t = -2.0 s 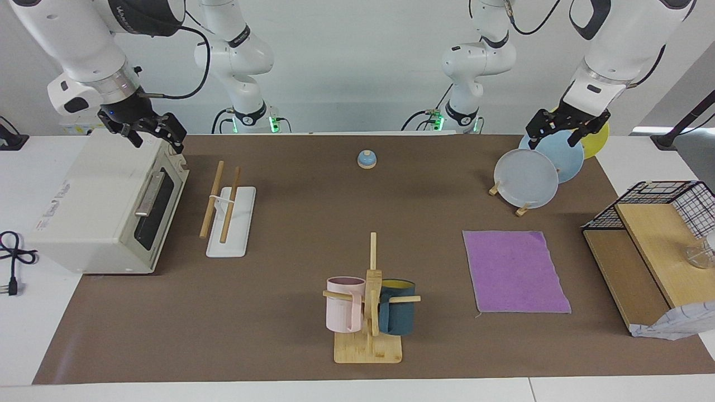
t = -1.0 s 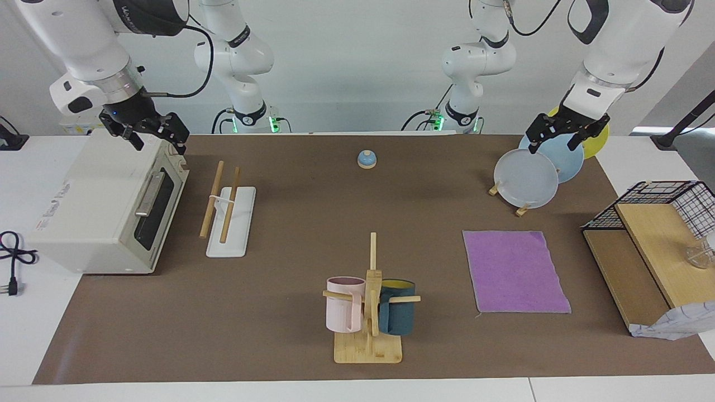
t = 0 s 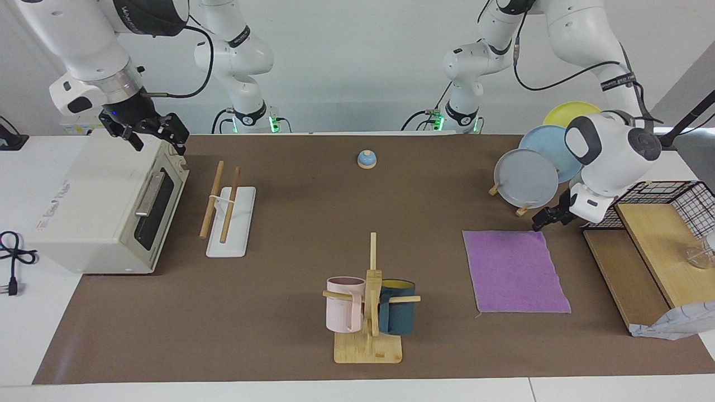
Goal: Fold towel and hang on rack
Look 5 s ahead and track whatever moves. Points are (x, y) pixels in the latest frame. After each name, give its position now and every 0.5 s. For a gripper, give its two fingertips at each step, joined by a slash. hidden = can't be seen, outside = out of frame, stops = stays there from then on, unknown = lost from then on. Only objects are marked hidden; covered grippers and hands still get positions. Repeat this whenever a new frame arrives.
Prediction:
purple and grey towel: (515, 271) (515, 271) (515, 271) (514, 272) (511, 274) (479, 269) (477, 269) (477, 269) (477, 269) (478, 266) (477, 245)
robot's left gripper: (532, 243)/(555, 236) (535, 246)/(550, 240) (543, 243)/(543, 243) (542, 242)/(542, 241) (510, 239)/(510, 239) (460, 237)/(462, 237) (473, 229)/(501, 232) (477, 248)/(503, 253) (479, 253)/(493, 256) (485, 252)/(486, 252) (467, 225)/(467, 224)
robot's right gripper: (142, 148)/(181, 152) (142, 148)/(181, 152) (142, 148)/(181, 152) (142, 148)/(181, 152) (142, 148)/(181, 152) (142, 148)/(181, 152) (142, 148)/(181, 152) (142, 148)/(181, 152) (142, 148)/(181, 152) (142, 148)/(181, 152) (161, 147)/(200, 149)

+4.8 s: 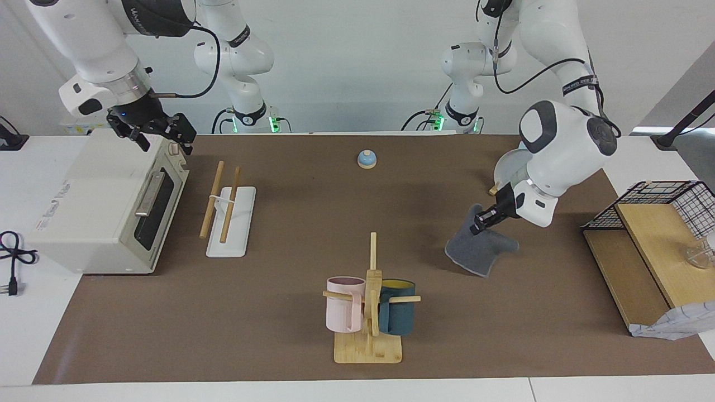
purple and grey towel: (479, 246) (474, 243) (470, 241) (465, 238) (460, 236) (455, 234) (450, 231) (446, 229) stops
robot's left gripper: (479, 237)/(479, 237) (467, 225)/(467, 224) (467, 225)/(467, 224) (457, 217)/(457, 217) (457, 217)/(457, 217) (453, 217)/(453, 216) stops
robot's right gripper: (148, 148)/(188, 152) (204, 150)/(234, 153) (269, 152)/(284, 164) (296, 158)/(300, 174) (346, 160)/(342, 178) (389, 176)/(382, 195) (423, 172)/(417, 192) (444, 184)/(442, 202) (436, 201)/(430, 221) (440, 207)/(433, 227) (448, 200)/(445, 219)

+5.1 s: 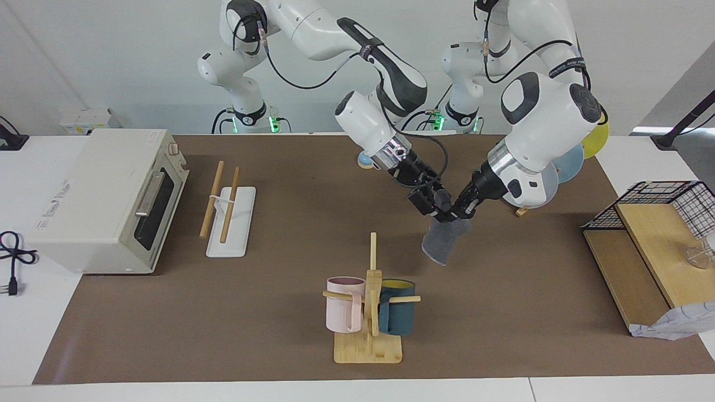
purple and grey towel: (445, 230) (446, 230) (447, 230) (447, 229) (448, 229) (441, 232) (396, 234) (316, 211) (251, 202) (230, 202) (226, 203)
robot's left gripper: (448, 217)/(449, 217) (448, 218)/(448, 217) (448, 218)/(448, 217) (446, 218)/(446, 217) (445, 222)/(447, 213) (447, 229)/(451, 203) (442, 215)/(435, 187) (454, 206)/(444, 179) (469, 209)/(473, 187) (490, 201)/(513, 190) (500, 176)/(535, 173)
robot's right gripper: (448, 200)/(445, 219) (442, 203)/(439, 222) (443, 207)/(441, 222) (442, 220)/(442, 221) (443, 220)/(443, 221) (439, 221)/(440, 222) (387, 226)/(388, 227) (310, 197)/(312, 197) (235, 187)/(237, 187) (203, 190)/(205, 191) (189, 194)/(195, 194)

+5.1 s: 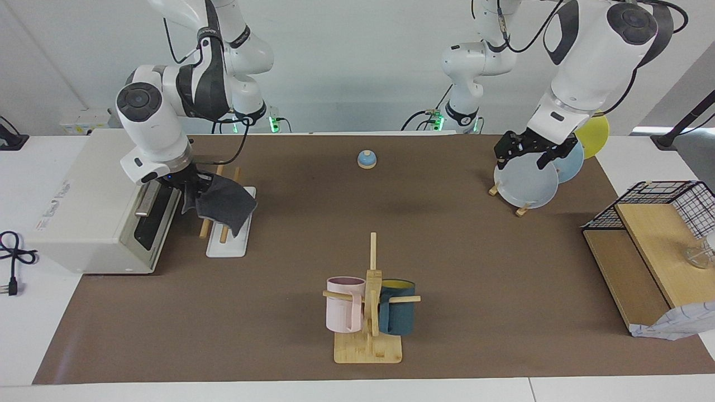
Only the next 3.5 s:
robot's left gripper: (501, 170)/(537, 169) (512, 157)/(550, 157) (536, 155)/(573, 152) (532, 150)/(570, 148) (520, 143)/(558, 142) (524, 140)/(562, 139) (527, 135)/(565, 133) (521, 148)/(558, 147)
robot's right gripper: (188, 193)/(198, 194) (175, 190)/(209, 194) (162, 173)/(200, 177) (133, 130)/(174, 137) (144, 142)/(186, 147) (136, 137)/(177, 143) stops

